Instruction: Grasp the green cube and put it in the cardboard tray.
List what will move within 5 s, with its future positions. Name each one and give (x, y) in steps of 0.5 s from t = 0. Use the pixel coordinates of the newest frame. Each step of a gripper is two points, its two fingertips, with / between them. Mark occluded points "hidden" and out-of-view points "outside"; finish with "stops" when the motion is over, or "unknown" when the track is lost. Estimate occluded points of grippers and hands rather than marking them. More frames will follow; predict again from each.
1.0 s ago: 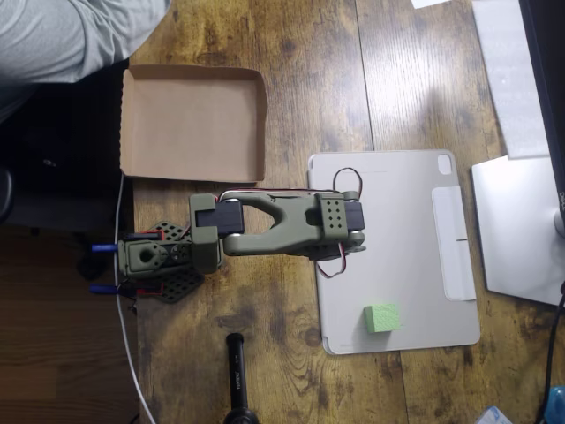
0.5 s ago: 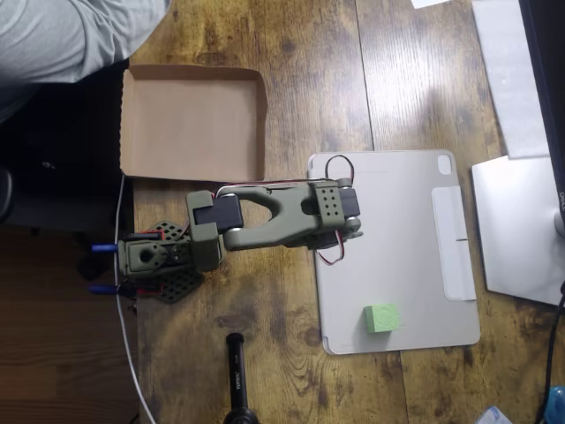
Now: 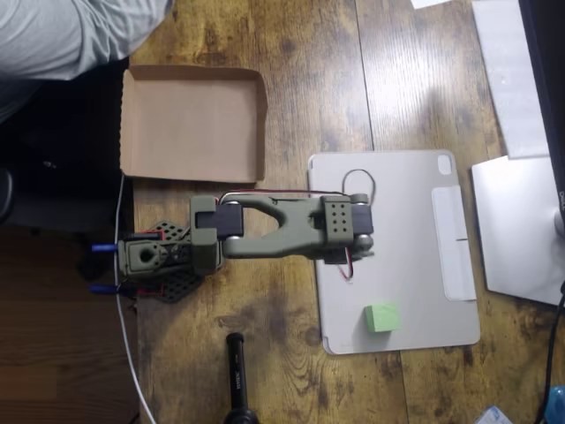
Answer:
green cube: (382, 318) (382, 318) (382, 318) (382, 318) (382, 318) hidden hidden (381, 319) (386, 314) (321, 242) (257, 170)
olive green robot gripper: (311, 252)/(330, 252) (346, 298)/(397, 309) (358, 298)/(407, 306) (370, 307)/(421, 317) (367, 314)/(407, 322) (366, 314)/(400, 322) (365, 315)/(396, 322) (366, 315)/(396, 322) (371, 311)/(401, 318) (310, 246)/(333, 239) (249, 181)/(265, 160)

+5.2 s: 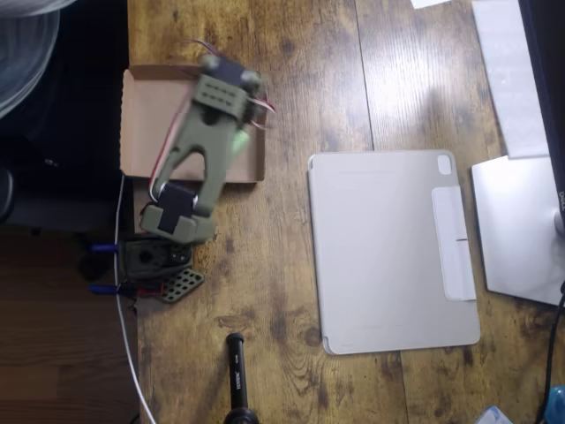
green cube: (231, 141) (205, 145) (178, 149) stops
olive green robot gripper: (224, 155)/(238, 128) (259, 186)/(279, 168) (293, 217)/(320, 208) (294, 225)/(314, 218) (295, 232)/(309, 228) (297, 239)/(304, 238) stops

